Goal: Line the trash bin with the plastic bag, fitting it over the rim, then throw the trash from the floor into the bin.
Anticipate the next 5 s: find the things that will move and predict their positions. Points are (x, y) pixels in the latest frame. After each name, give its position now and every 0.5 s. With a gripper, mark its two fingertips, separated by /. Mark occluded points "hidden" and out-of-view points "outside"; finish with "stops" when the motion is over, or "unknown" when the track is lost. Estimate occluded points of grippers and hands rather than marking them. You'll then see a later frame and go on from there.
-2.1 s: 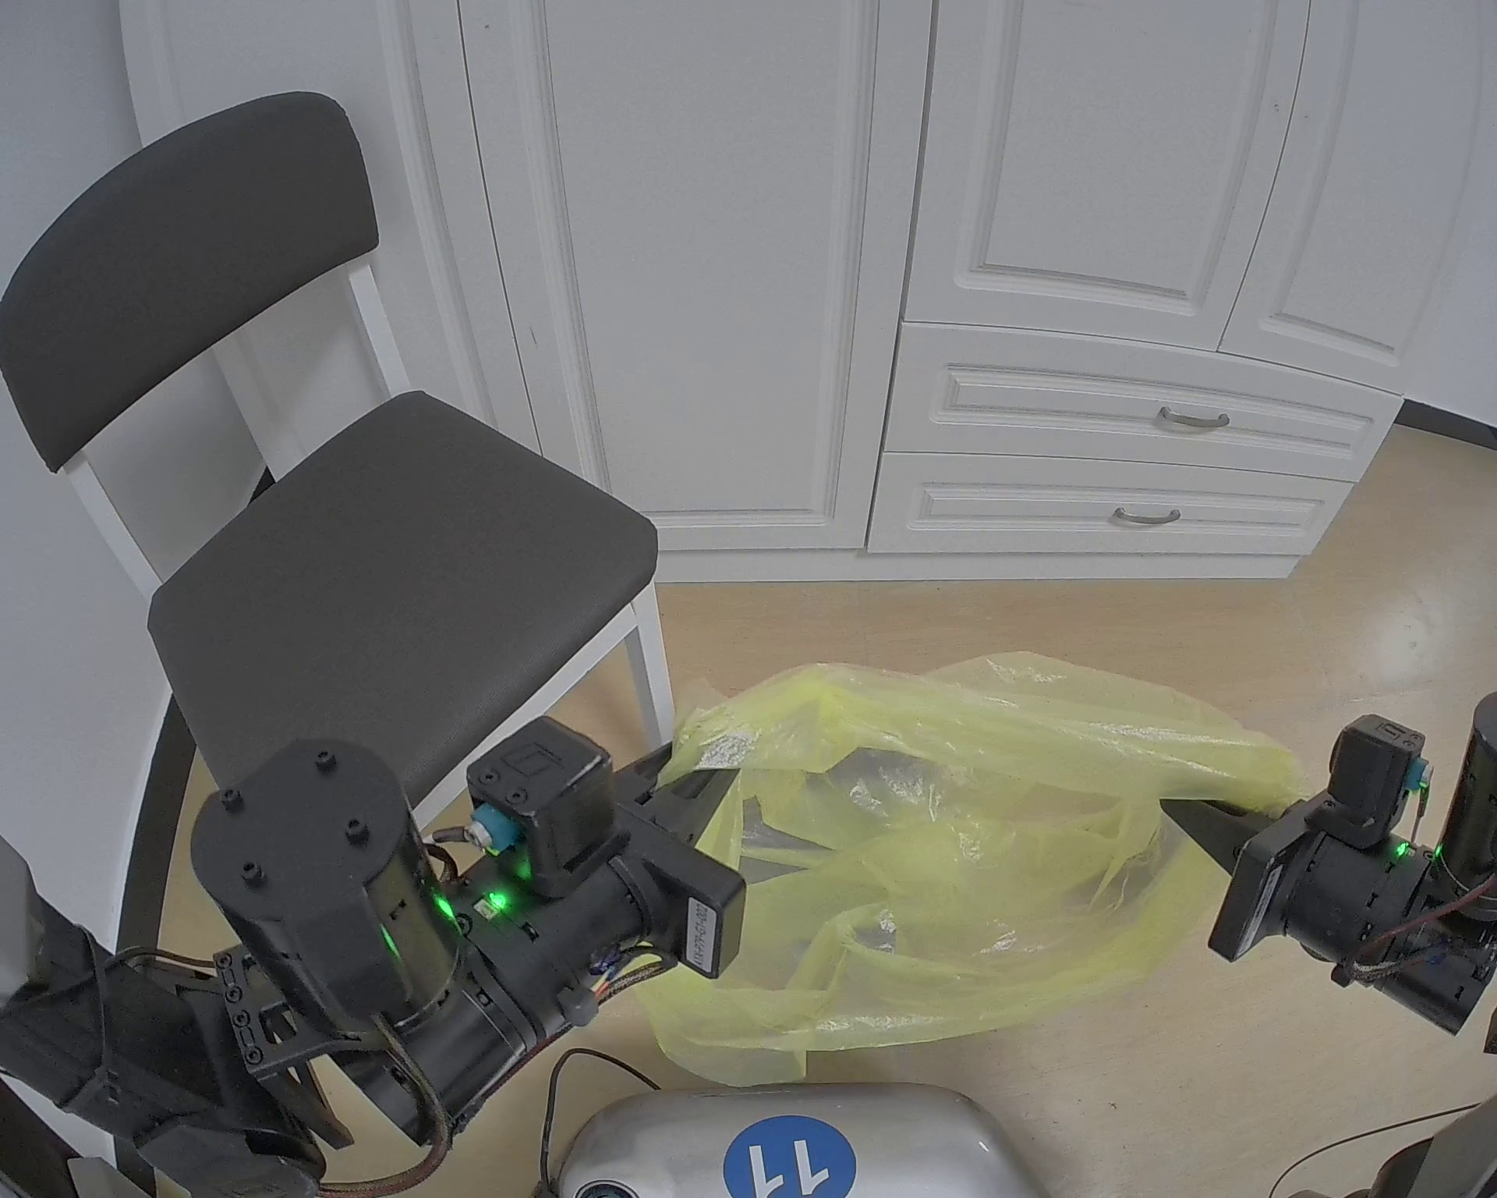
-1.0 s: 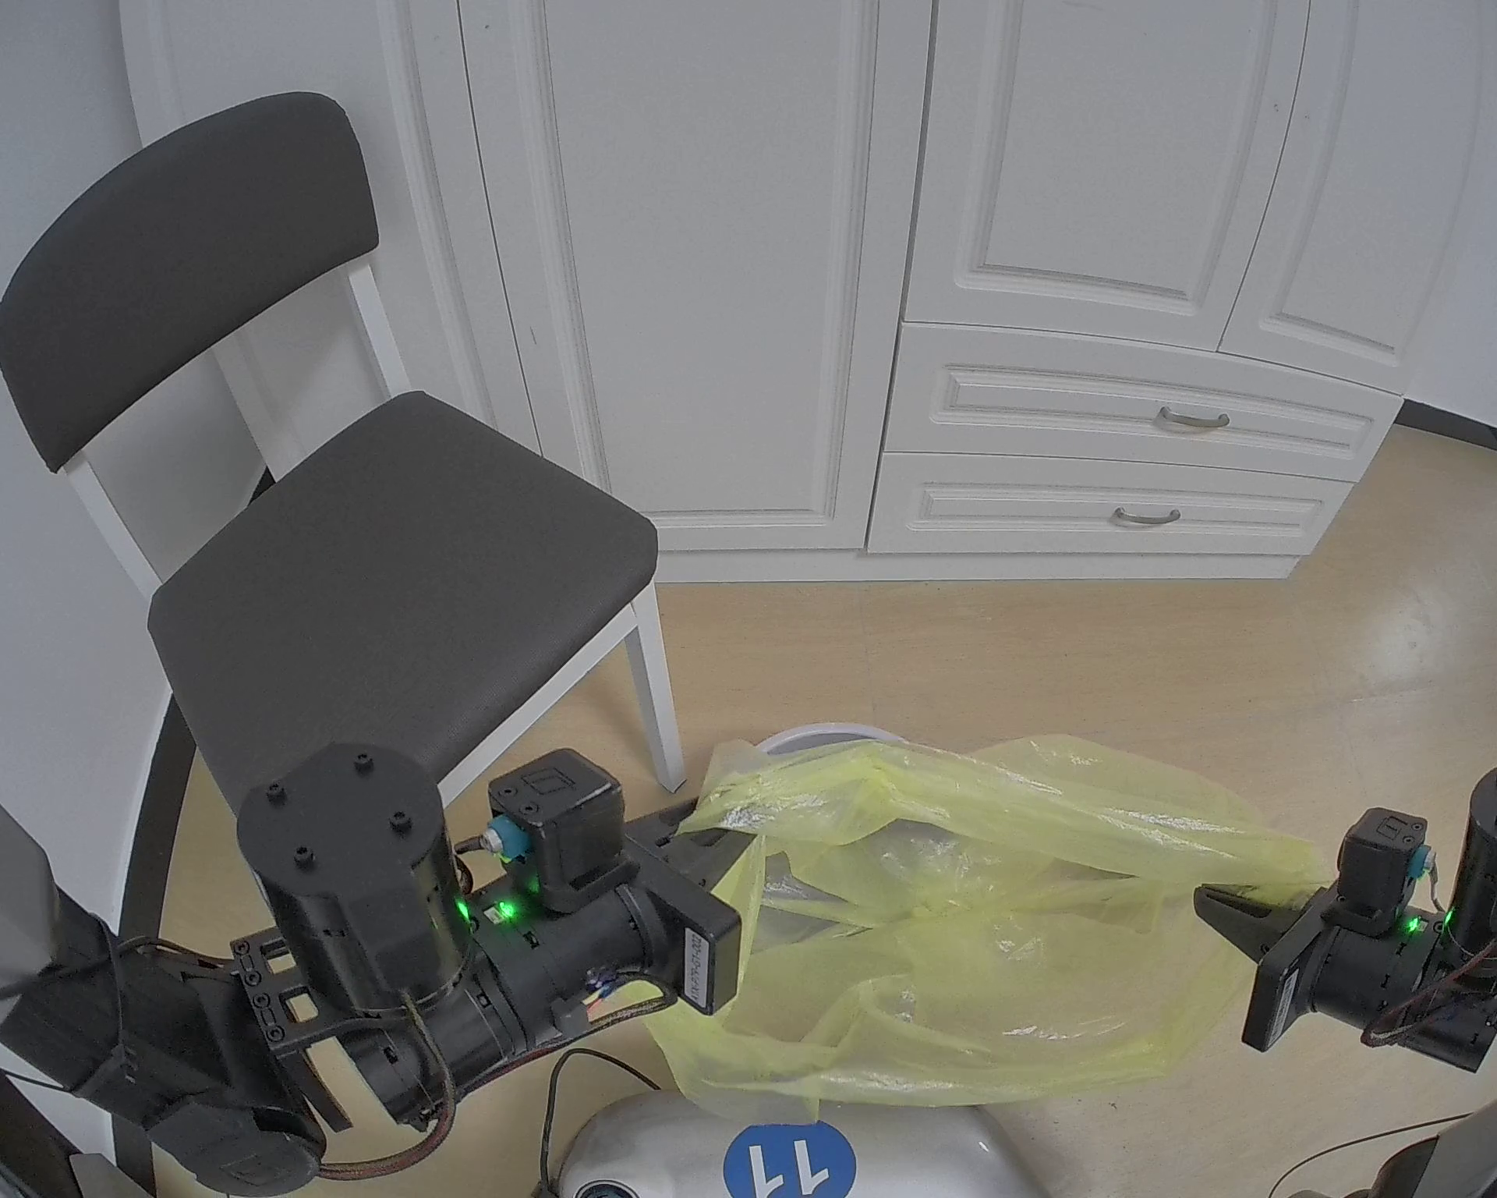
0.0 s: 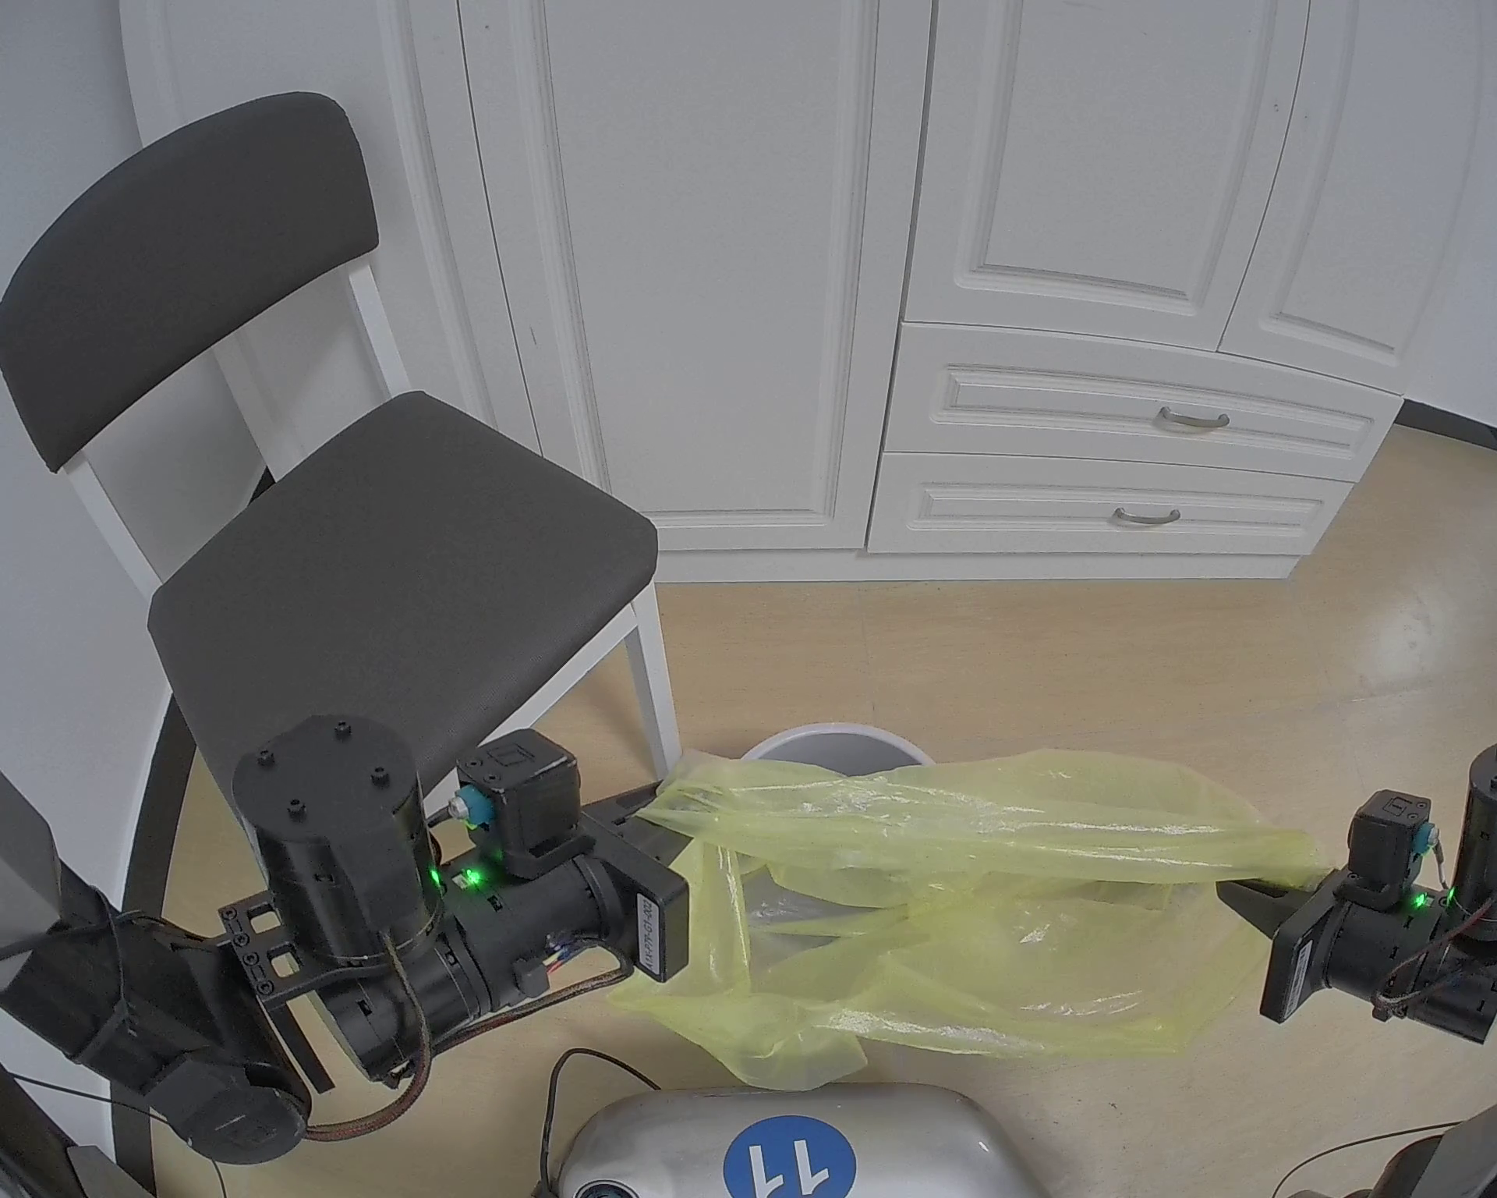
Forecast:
yellow plastic bag: (964, 908) (961, 891) (959, 867) (959, 862) (955, 898) (948, 920) (952, 913) (960, 903) (963, 890) (957, 867) (929, 849)
robot's left gripper: (708, 791)/(717, 796) (692, 781)/(700, 785) (672, 757)/(680, 761) (656, 739)/(664, 742) (667, 751)/(674, 756) (655, 760)/(661, 766) (642, 761)/(648, 766) (658, 762)/(664, 767) (693, 745)/(700, 750) (716, 729)/(723, 734) (777, 706)/(786, 709)
robot's right gripper: (1223, 882)/(1228, 878) (1231, 873)/(1236, 869) (1245, 863)/(1250, 860) (1266, 858)/(1271, 854) (1254, 891)/(1259, 886) (1270, 893)/(1274, 887) (1282, 881)/(1286, 875) (1284, 875)/(1288, 869) (1279, 855)/(1283, 850) (1238, 820)/(1242, 817) (1127, 787)/(1131, 787)

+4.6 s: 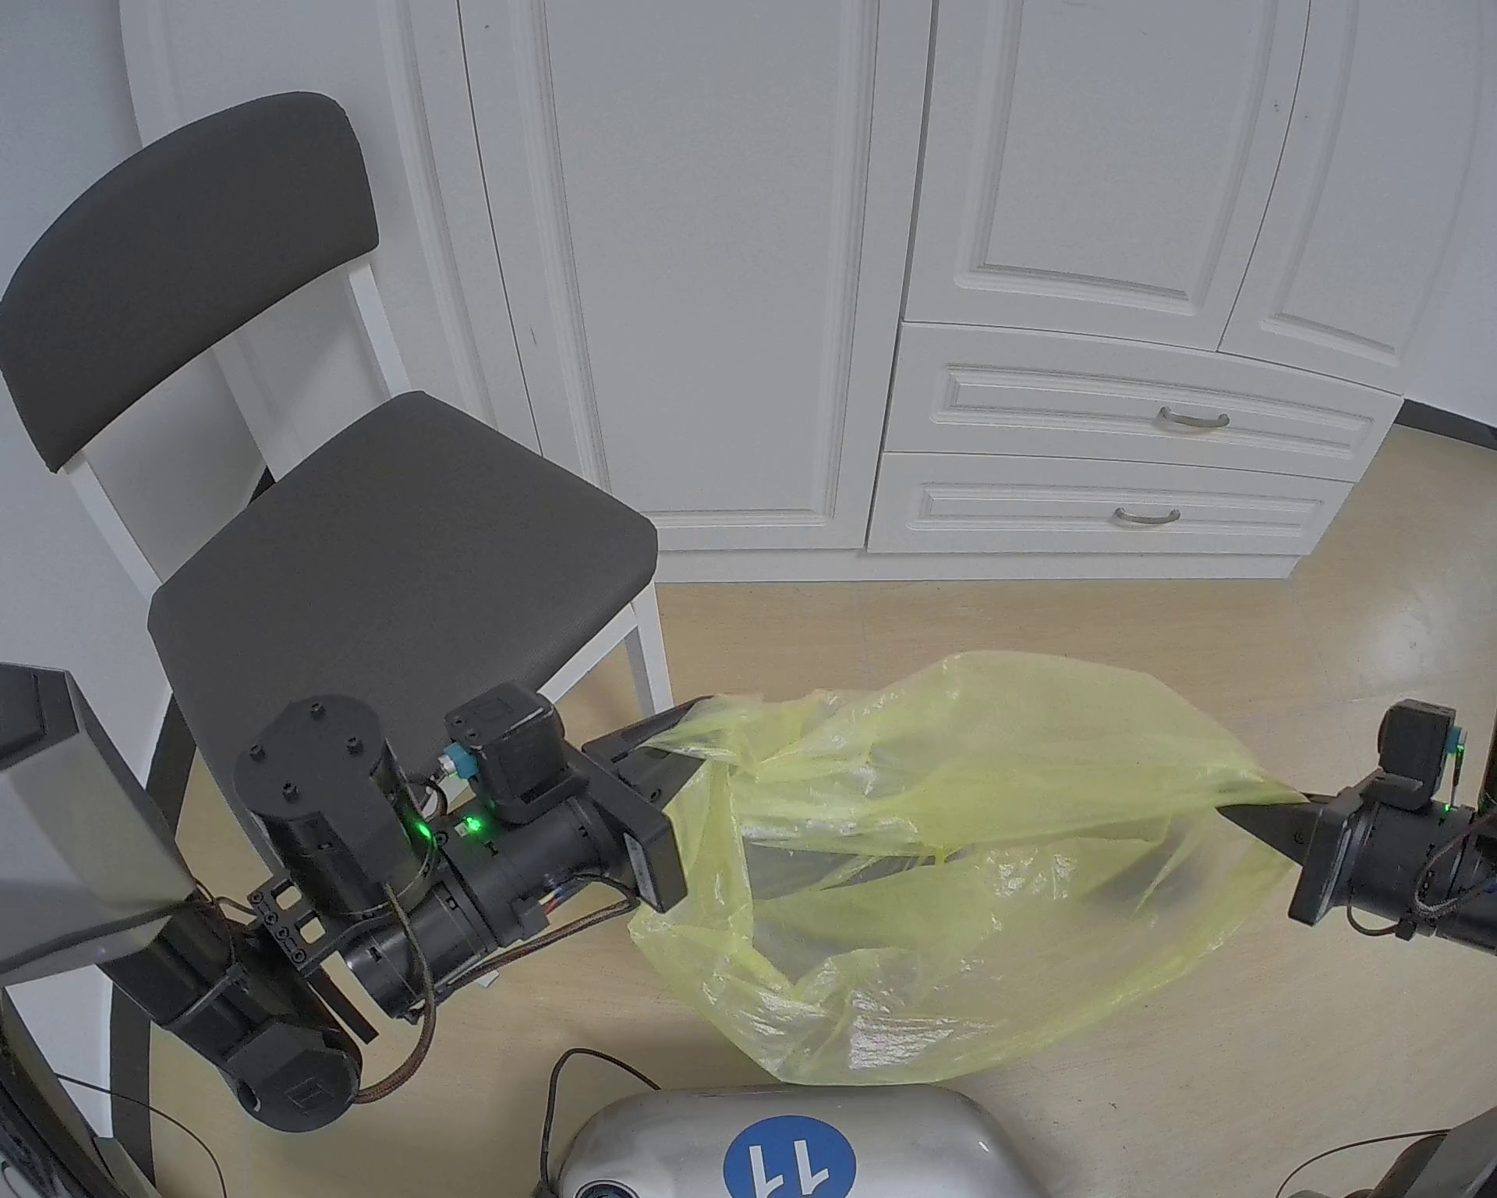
yellow plastic bag: (954, 861) (923, 845) (865, 870) (856, 884) (842, 870) (858, 844) (873, 817) (889, 791) (875, 806) (862, 822) (849, 831)
robot's left gripper: (718, 716)/(726, 721) (791, 717)/(800, 721) (829, 765)/(837, 768) (819, 768)/(826, 770) (798, 740)/(804, 740) (788, 682)/(794, 681) (794, 672)/(799, 670) (795, 673)/(801, 672) (785, 687)/(790, 686) (771, 695)/(776, 693) (746, 715)/(751, 714)
robot's right gripper: (1223, 800)/(1227, 798) (1100, 790)/(1105, 790) (981, 796)/(986, 797) (974, 820)/(979, 821) (930, 829)/(934, 831) (966, 787)/(969, 789) (1016, 732)/(1019, 734) (1017, 729)/(1020, 732) (994, 761)/(997, 763) (965, 783)/(969, 785) (920, 824)/(924, 825)

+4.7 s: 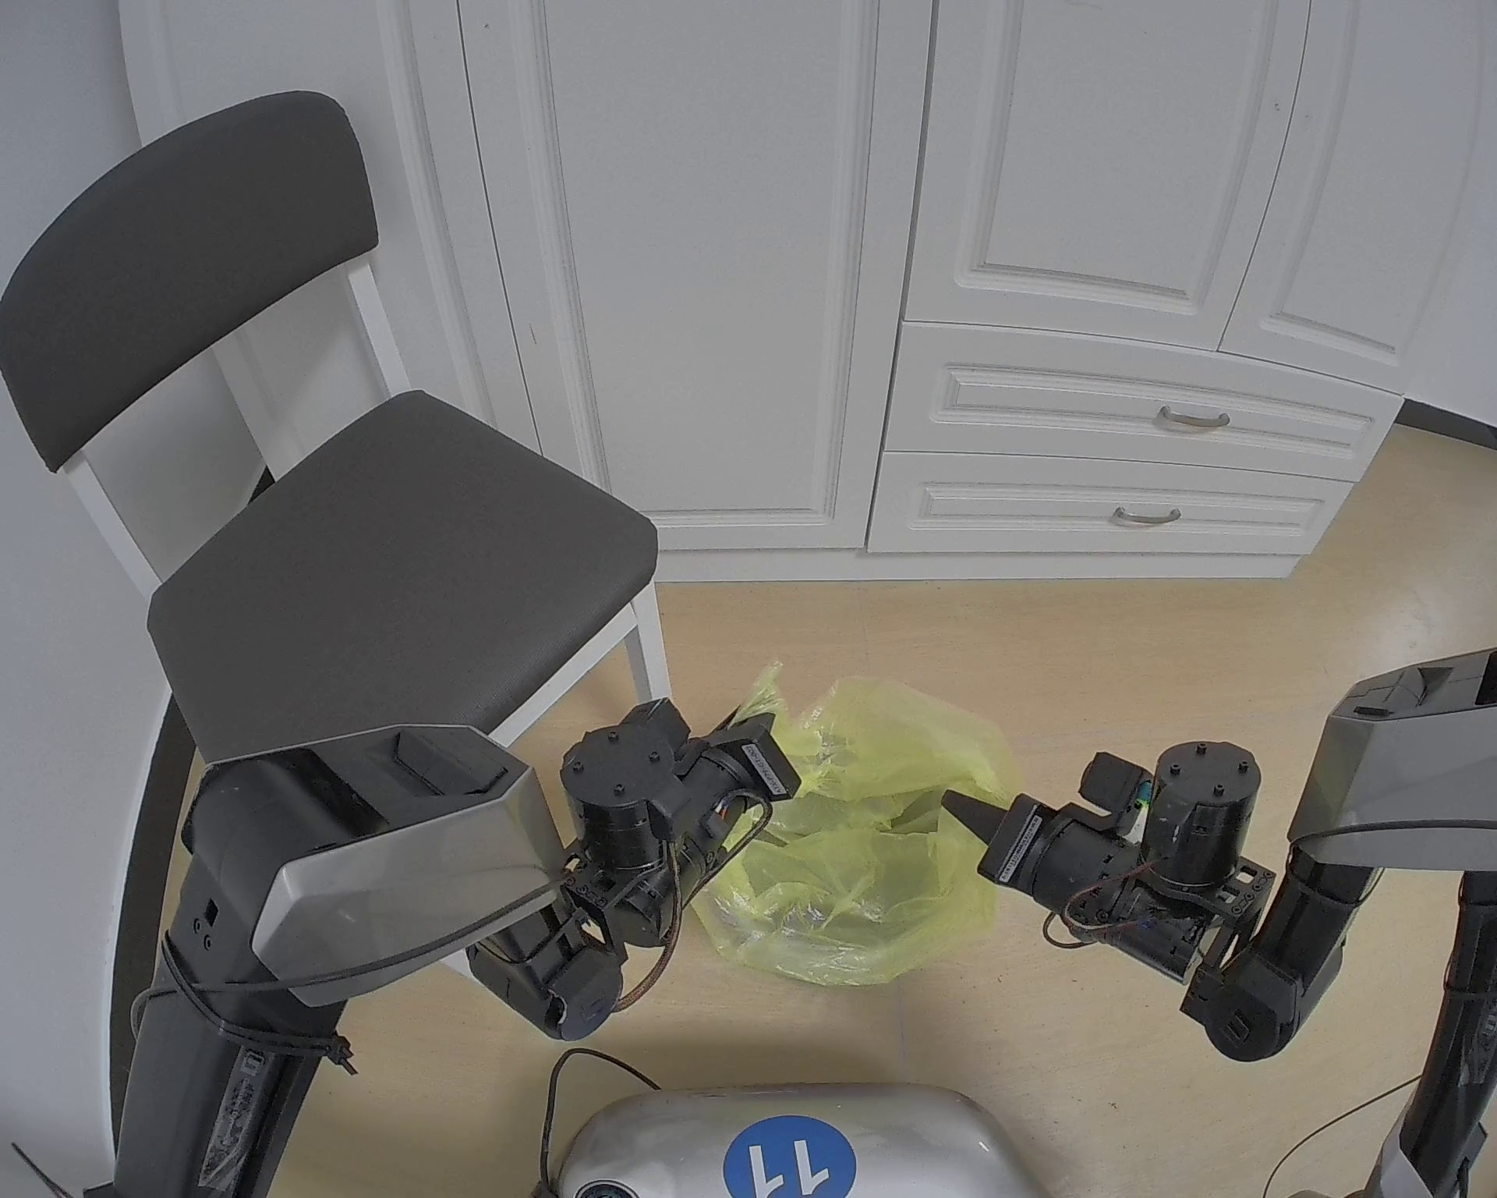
yellow plastic bag: (856, 828) (844, 833) (833, 838) (824, 843) (829, 847) (834, 852) (837, 861) (835, 877) (833, 894) (826, 900) (816, 899)
robot's left gripper: (764, 704)/(769, 702) (731, 725)/(737, 723) (722, 732)/(728, 731) (739, 744)/(745, 743) (741, 755)/(747, 755) (726, 759)/(733, 760) (691, 749)/(698, 749) (644, 789)/(650, 790) (643, 825)/(648, 827) (646, 784)/(652, 785) (636, 816)/(642, 818)
robot's right gripper: (949, 799)/(953, 801) (883, 833)/(887, 834) (854, 801)/(857, 802) (881, 805)/(885, 807) (913, 810)/(917, 811) (951, 787)/(956, 787) (1016, 790)/(1021, 789) (1064, 850)/(1069, 847) (1054, 904)/(1059, 901) (1000, 887)/(1005, 885) (980, 910)/(1053, 874)

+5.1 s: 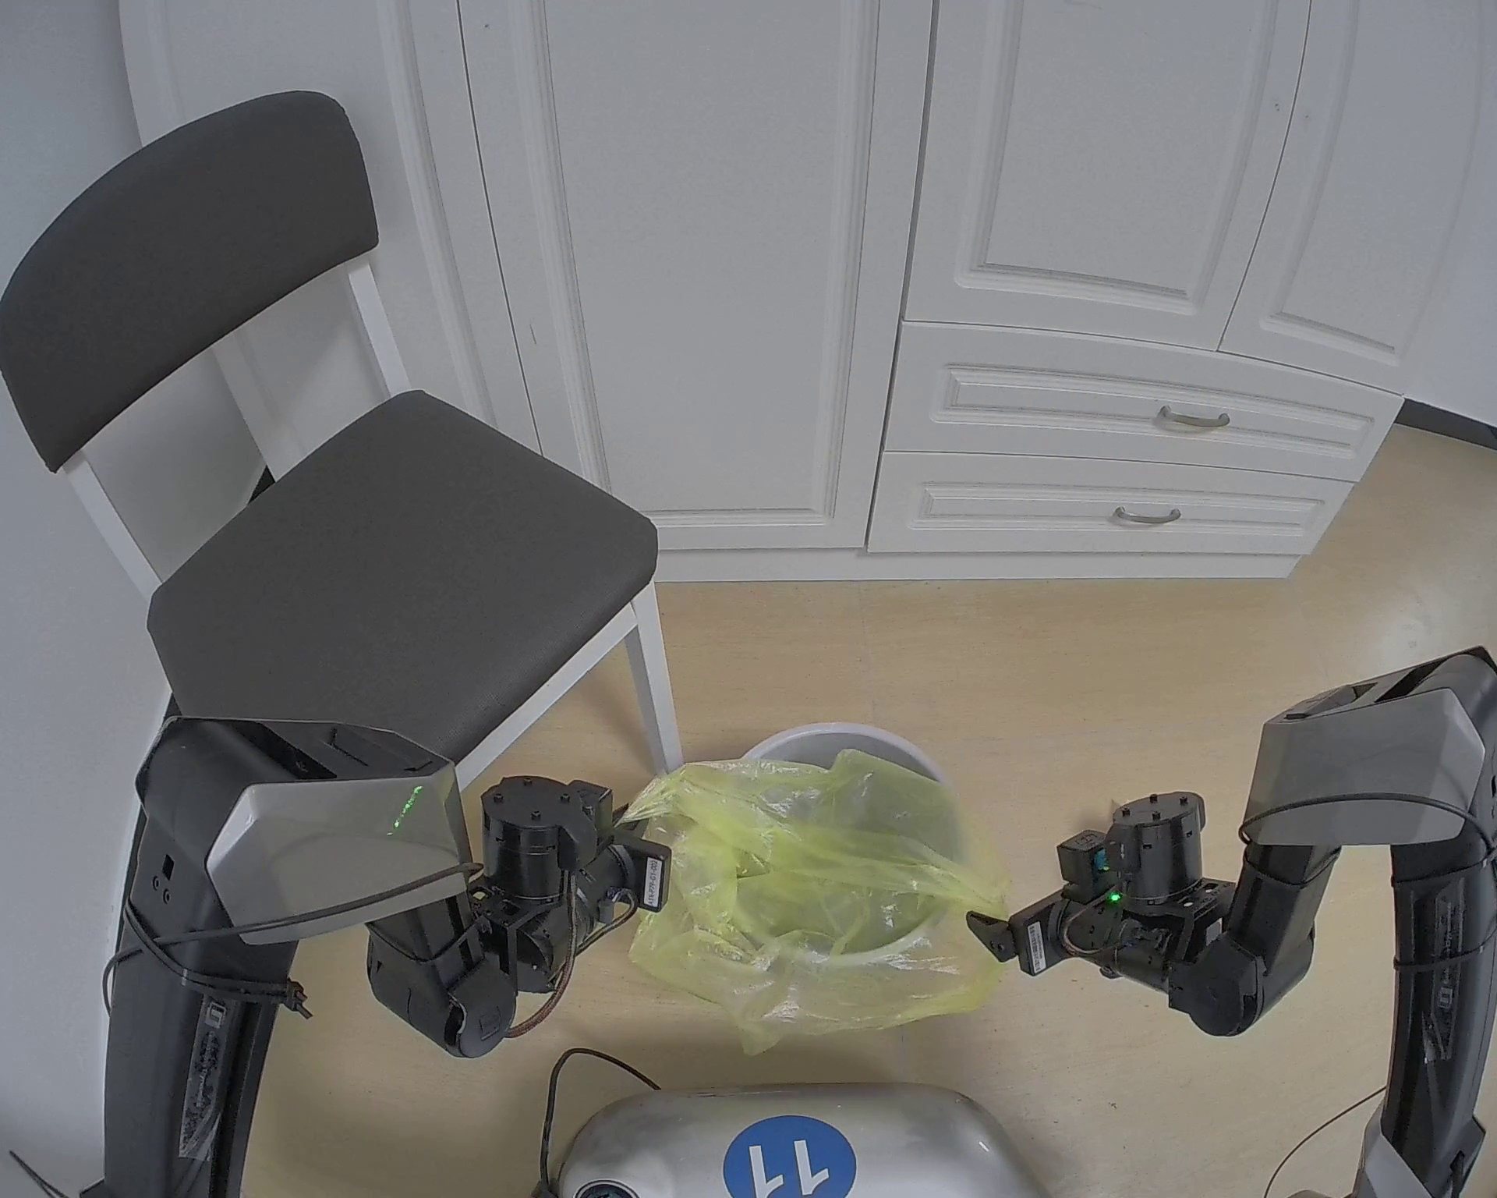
robot's left gripper: (637, 815)/(643, 816) (638, 812)/(643, 814) (611, 833)/(617, 834) (648, 804)/(654, 806) (658, 798)/(664, 800) (615, 810)/(620, 812) (603, 809)/(608, 811) (647, 773)/(653, 774) (657, 759)/(663, 760) (650, 763)/(656, 764) (646, 765)/(652, 766)
robot's right gripper: (975, 916)/(1064, 870) (1007, 893)/(1094, 839) (1045, 893)/(1127, 853) (1014, 925)/(1098, 866) (1013, 948)/(1074, 870) (1062, 948)/(1075, 904) (1086, 904)/(1104, 868) (992, 800)/(1044, 739) (939, 751)/(1034, 667) (916, 906)/(984, 801) (908, 905)/(973, 809)

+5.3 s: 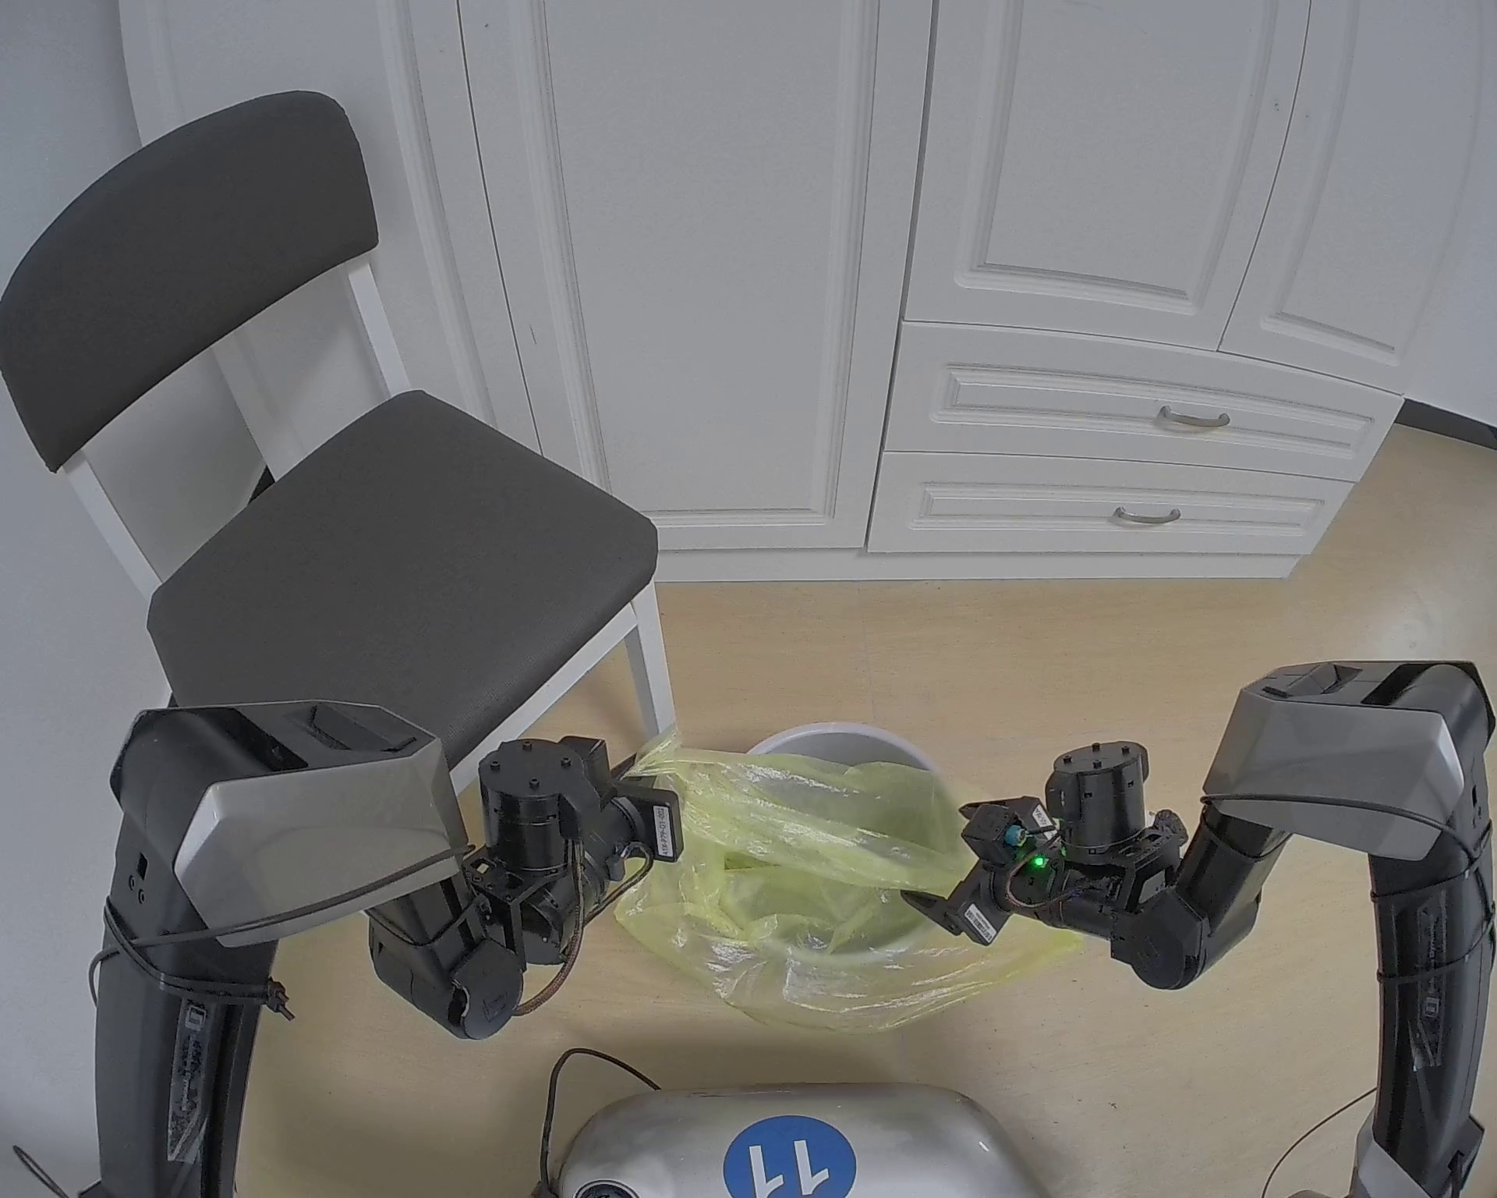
yellow plastic bag: (830, 889) (823, 880) (812, 847) (828, 835) (835, 842) (835, 839) (832, 832) stops
robot's left gripper: (646, 766)/(653, 766) (626, 773)/(632, 774) (617, 776)/(623, 777) (670, 762)/(675, 762) (676, 768)/(682, 768) (686, 777)/(692, 777) (638, 768)/(743, 773) (641, 756)/(756, 773) (680, 719)/(794, 748) (698, 654)/(808, 672) (690, 650)/(797, 660)
robot's right gripper: (908, 891)/(964, 815) (920, 815)/(924, 812) (877, 718)/(881, 718) (915, 701)/(918, 701) (940, 695)/(944, 696) (903, 665)/(962, 683) (905, 651)/(976, 665) (899, 636)/(969, 652) (909, 654)/(982, 665) (955, 745)/(1018, 723) (959, 803)/(1039, 759)

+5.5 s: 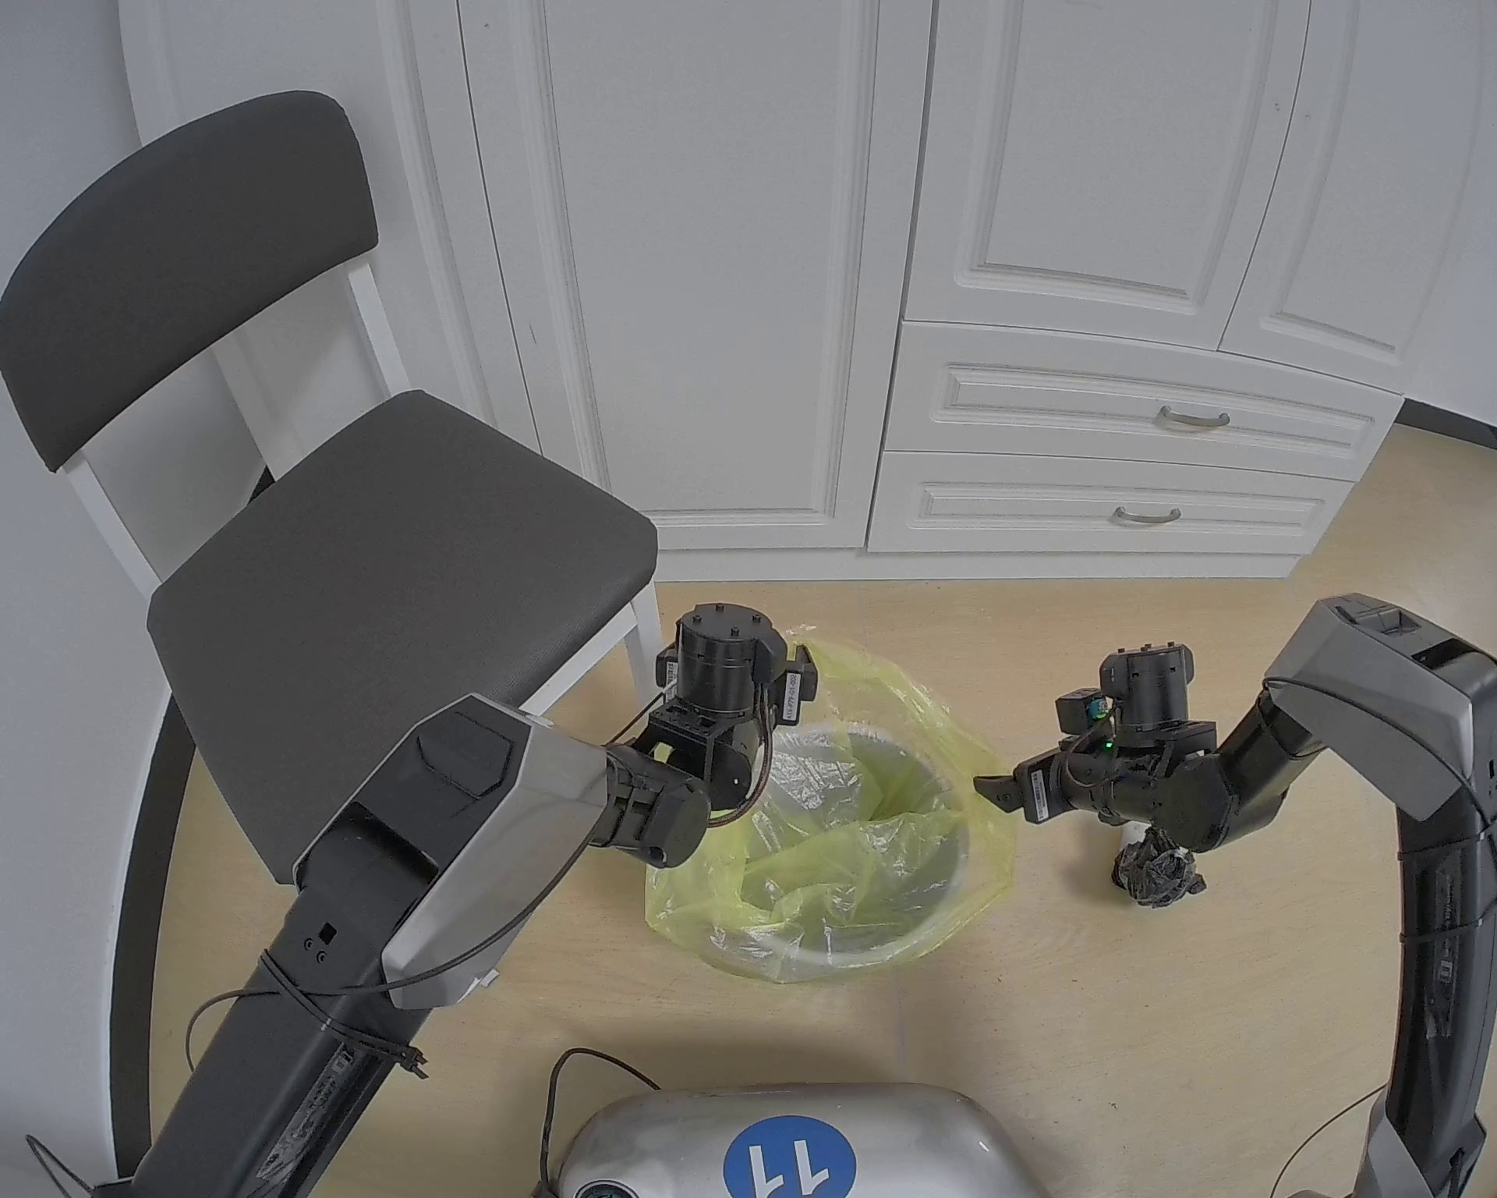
yellow plastic bag: (830, 819) (821, 826) (822, 834) (826, 842) (828, 852) stops
robot's left gripper: (692, 646)/(796, 656) (677, 674)/(776, 685) (657, 699)/(754, 710) (645, 721)/(741, 734) (658, 704)/(759, 712) (665, 704)/(771, 714) (646, 770)/(757, 789) (640, 821)/(751, 848) (620, 841)/(729, 867) (615, 828)/(725, 852) (613, 818)/(723, 841)
robot's right gripper: (980, 781)/(1061, 747) (957, 753)/(1038, 745) (983, 809)/(1061, 784) (997, 807)/(1074, 779) (980, 774)/(1058, 747) (936, 831)/(1017, 786) (970, 968)/(1032, 887) (981, 1002)/(1038, 918) (971, 970)/(1027, 876) (910, 997)/(957, 898) (929, 952)/(931, 946)

